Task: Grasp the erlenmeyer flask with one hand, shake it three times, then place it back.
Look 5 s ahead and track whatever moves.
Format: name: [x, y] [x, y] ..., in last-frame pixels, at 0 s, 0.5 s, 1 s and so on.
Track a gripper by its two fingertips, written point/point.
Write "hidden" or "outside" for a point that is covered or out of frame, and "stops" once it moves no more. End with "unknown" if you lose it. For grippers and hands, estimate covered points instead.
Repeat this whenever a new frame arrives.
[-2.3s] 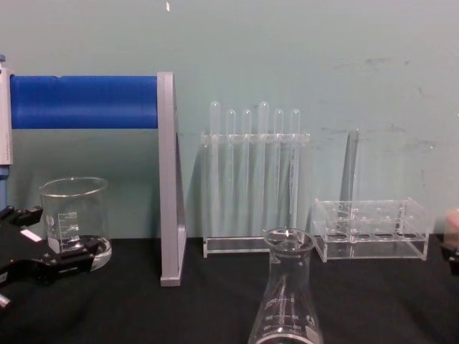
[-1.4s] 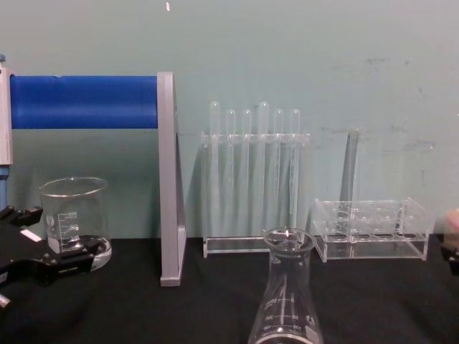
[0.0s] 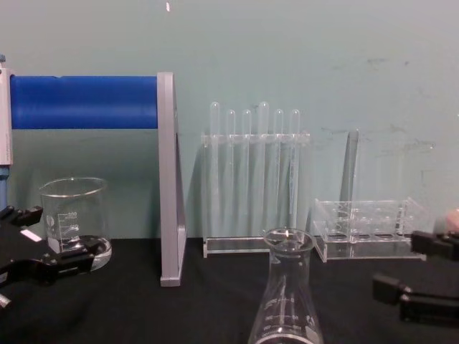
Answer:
glass erlenmeyer flask: [287, 304] [287, 304] [287, 304] [287, 304] [287, 304] [287, 304] [287, 304] [287, 304] [285, 304] [282, 291] [316, 237]
robot's right gripper: [376, 282]/[413, 238] [332, 309]/[366, 263] [294, 302]/[330, 261] [271, 281]/[308, 246] [258, 281]/[296, 246] [258, 280]/[297, 244] [259, 279]/[296, 244] [266, 270]/[288, 250] [269, 268]/[286, 252] [267, 257]/[285, 242] [306, 172]/[330, 165]

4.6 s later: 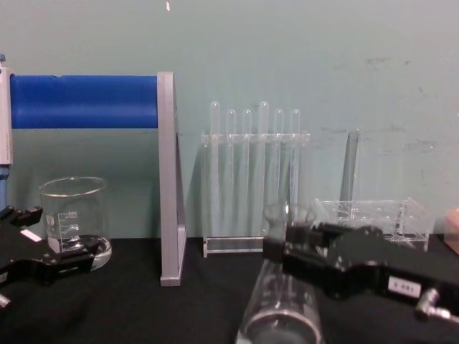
glass erlenmeyer flask: [282, 289] [325, 224] [386, 212] [354, 217] [319, 220] [277, 223] [310, 219] [392, 210] [299, 216] [237, 220] [368, 206]
robot's right gripper: [268, 243]/[287, 230] [321, 162]/[346, 156] [381, 154]/[408, 149] [375, 157]/[402, 153] [272, 165]/[298, 158] [214, 171]/[241, 162] [344, 152]/[371, 147] [414, 151]/[443, 147] [288, 155]/[315, 149] [224, 158]/[252, 150] [360, 147]/[388, 143]

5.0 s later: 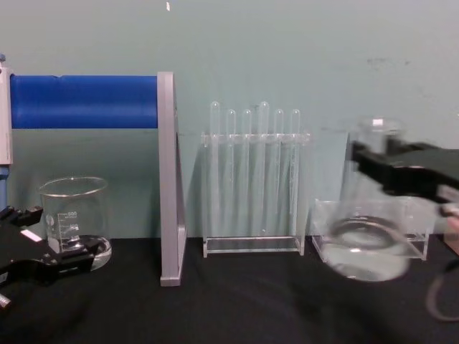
glass erlenmeyer flask: [368, 206] [430, 209] [411, 210] [392, 211] [372, 213] [438, 220] [319, 236] [286, 244] [286, 248] [283, 261] [280, 273]
robot's right gripper: [360, 147]/[388, 143] [423, 151]/[453, 147] [290, 159]/[317, 153] [237, 163]/[265, 156] [360, 154]/[388, 149] [434, 163]/outside [321, 176]/[348, 170] [273, 184]/[299, 176] [275, 185]/[300, 178] [274, 191]/[299, 182] [265, 221]/[288, 209]

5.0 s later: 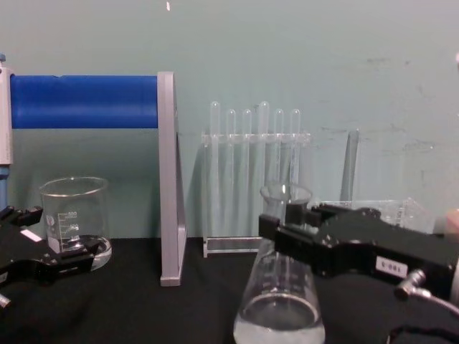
glass erlenmeyer flask: [280, 273] [276, 286] [272, 298] [271, 302] [270, 305] stops
robot's right gripper: [265, 221]/[288, 209] [259, 247]/[279, 233] [254, 260]/[274, 245] [254, 266]/[273, 251] [254, 270]/[273, 255] [254, 272]/[272, 258] [254, 273]/[272, 259] [253, 279]/[273, 262] [244, 286]/[281, 256] [243, 286]/[284, 253] [244, 288]/[286, 253]

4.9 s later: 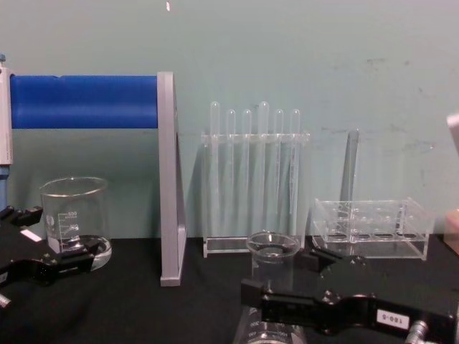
robot's right gripper: [243, 286]/[285, 252] [269, 301]/[309, 262] [344, 277]/[389, 250] [372, 216]/[425, 212] [363, 234]/[417, 224] [354, 237]/[406, 228] stops

